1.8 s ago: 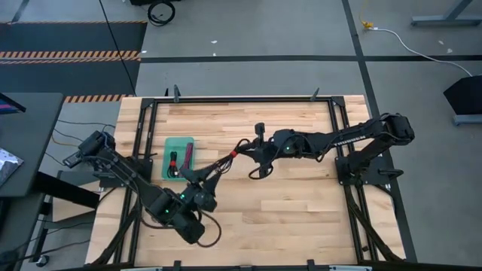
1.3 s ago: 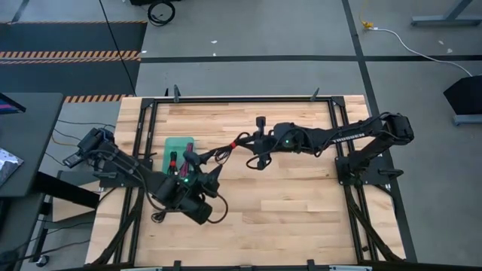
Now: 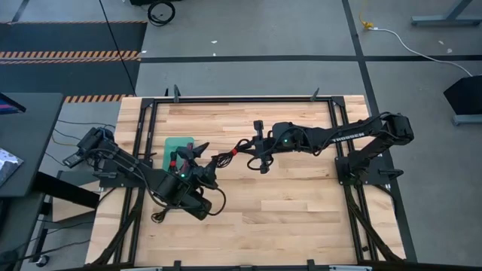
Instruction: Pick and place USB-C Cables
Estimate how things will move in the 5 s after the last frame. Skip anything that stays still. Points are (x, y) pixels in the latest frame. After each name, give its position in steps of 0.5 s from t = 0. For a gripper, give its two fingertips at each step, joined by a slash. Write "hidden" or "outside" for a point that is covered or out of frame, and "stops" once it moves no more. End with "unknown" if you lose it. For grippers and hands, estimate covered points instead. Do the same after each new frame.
black cable with red tie: (232, 154) (232, 153) (232, 152) (233, 151) (233, 145) (212, 140) (193, 150) (186, 146) (182, 142) (180, 145) (177, 151)
robot's left gripper: (209, 142)/(218, 156) (211, 146)/(220, 160) (214, 140)/(225, 154) (220, 146)/(225, 154) (222, 150)/(223, 150) (205, 144)/(205, 144) (185, 154)/(186, 154) (182, 151)/(183, 151) (178, 145)/(179, 145) (164, 148)/(165, 148) (170, 161)/(171, 162)
robot's right gripper: (239, 151)/(238, 148) (239, 147)/(239, 144) (239, 150)/(239, 148) (240, 148)/(239, 145) (239, 141)/(239, 136) (240, 138)/(241, 128) (241, 137)/(241, 125) (240, 134)/(241, 122) (242, 136)/(243, 124) stops

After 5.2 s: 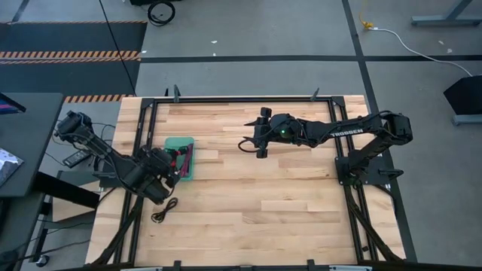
coiled black cable: (164, 210) (164, 210) (164, 210) (164, 210) (164, 210) hidden hidden (163, 210) hidden (178, 160) (178, 160)
robot's left gripper: (169, 157)/(173, 161) (168, 151)/(176, 159) (167, 159)/(175, 164) (169, 184)/(174, 188) (163, 204)/(168, 209) (165, 207)/(169, 213) (168, 207)/(172, 213) (167, 210)/(168, 210) (178, 175)/(179, 175) (176, 149)/(177, 150) (183, 148)/(186, 150)

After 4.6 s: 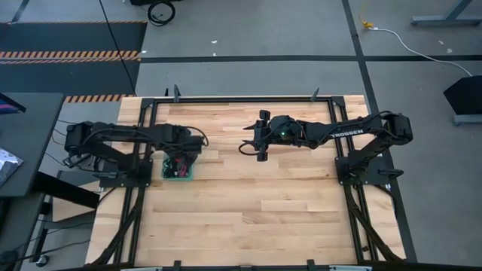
robot's left gripper: (177, 150)/(178, 151) (183, 149)/(187, 151) (183, 155)/(188, 159) (215, 125)/(219, 131) (239, 136)/(241, 144) (225, 145)/(227, 154) (193, 148)/(193, 157) (193, 146)/(193, 154) (189, 142)/(193, 146) (180, 145)/(184, 147) (177, 144)/(180, 146)
robot's right gripper: (243, 140)/(243, 129) (243, 140)/(243, 129) (242, 146)/(242, 136) (243, 156)/(241, 145) (250, 143)/(249, 134) (247, 151)/(246, 141) (239, 161)/(236, 152) (215, 175)/(212, 167) (218, 170)/(215, 162) (239, 172)/(236, 165) (248, 167)/(246, 160)

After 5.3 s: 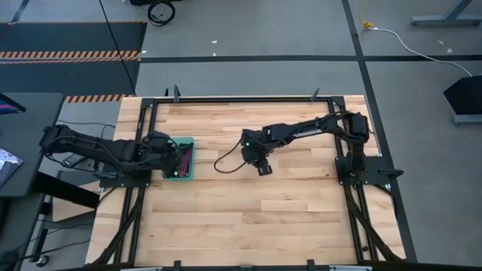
robot's left gripper: (174, 144)/(179, 147) (167, 147)/(173, 149) (166, 150)/(173, 152) (166, 150)/(173, 152) (166, 150)/(173, 152) (167, 151)/(174, 153) (167, 151)/(173, 153) (167, 152)/(173, 153) (163, 149)/(166, 150) stops
robot's right gripper: (253, 166)/(251, 159) (250, 159)/(248, 151) (245, 160)/(243, 152) (245, 162)/(243, 154) (245, 165)/(242, 157) (247, 168)/(244, 160) (247, 168)/(244, 160) (250, 170)/(248, 162) stops

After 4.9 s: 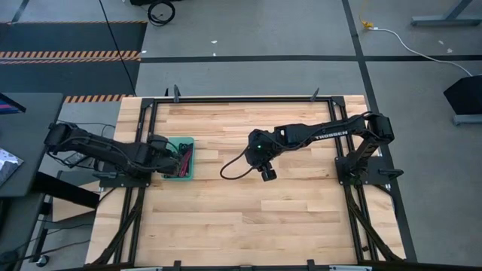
black cable with red tie: (175, 160) (175, 160) (175, 160) (176, 160) (183, 160) (192, 160) (200, 160) (211, 163) (221, 166) (226, 167) (227, 167)
coiled black cable: (179, 158) (179, 158) (179, 158) (179, 159) (186, 160) (194, 160) (202, 161) (212, 164) (223, 167) (228, 168) (229, 167)
green tray: (178, 159) (178, 159) (178, 159) (178, 159) (185, 159) (193, 160) (201, 160) (213, 163) (224, 166) (228, 167) (229, 167)
maroon cable: (186, 160) (186, 160) (186, 160) (186, 160) (192, 163) (200, 165) (207, 167) (217, 169) (227, 173) (231, 174) (232, 174)
robot's left gripper: (165, 151)/(168, 151) (162, 149)/(165, 149) (164, 149)/(167, 150) (167, 155)/(170, 156) (178, 153)/(179, 153) (191, 150)/(192, 150) (199, 151)/(199, 152) (211, 152)/(212, 152) (223, 156)/(224, 156) (229, 157)/(230, 157) (227, 153)/(231, 158)
robot's right gripper: (251, 170)/(249, 162) (252, 170)/(249, 162) (252, 170)/(249, 162) (252, 170)/(249, 162) (254, 170)/(251, 162) (262, 174)/(259, 166) (239, 188)/(233, 182) (239, 181)/(234, 175) (244, 175)/(239, 168) (249, 173)/(245, 167) (250, 171)/(248, 167)

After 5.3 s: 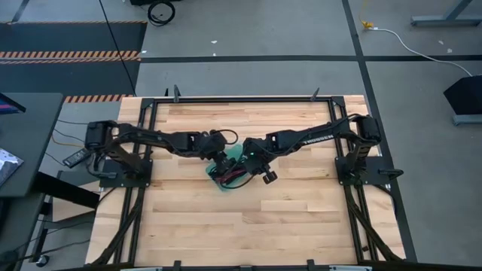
black cable with red tie: (228, 166) (235, 163) (241, 160) stops
coiled black cable: (230, 167) (236, 164) (241, 162) stops
green tray: (230, 167) (236, 164) (242, 162) stops
maroon cable: (233, 174) (238, 171) (243, 168) stops
robot's left gripper: (223, 150)/(228, 156) (216, 142)/(220, 148) (202, 140)/(208, 146) (201, 134)/(207, 140) stops
robot's right gripper: (252, 171)/(249, 166) (256, 170)/(254, 165) (260, 172)/(259, 168) (259, 176)/(259, 173) (256, 178)/(256, 174) (256, 178)/(256, 174) (257, 177)/(257, 174) (258, 178)/(257, 175) (256, 180)/(256, 177) (256, 178)/(255, 172) (254, 178)/(254, 172)

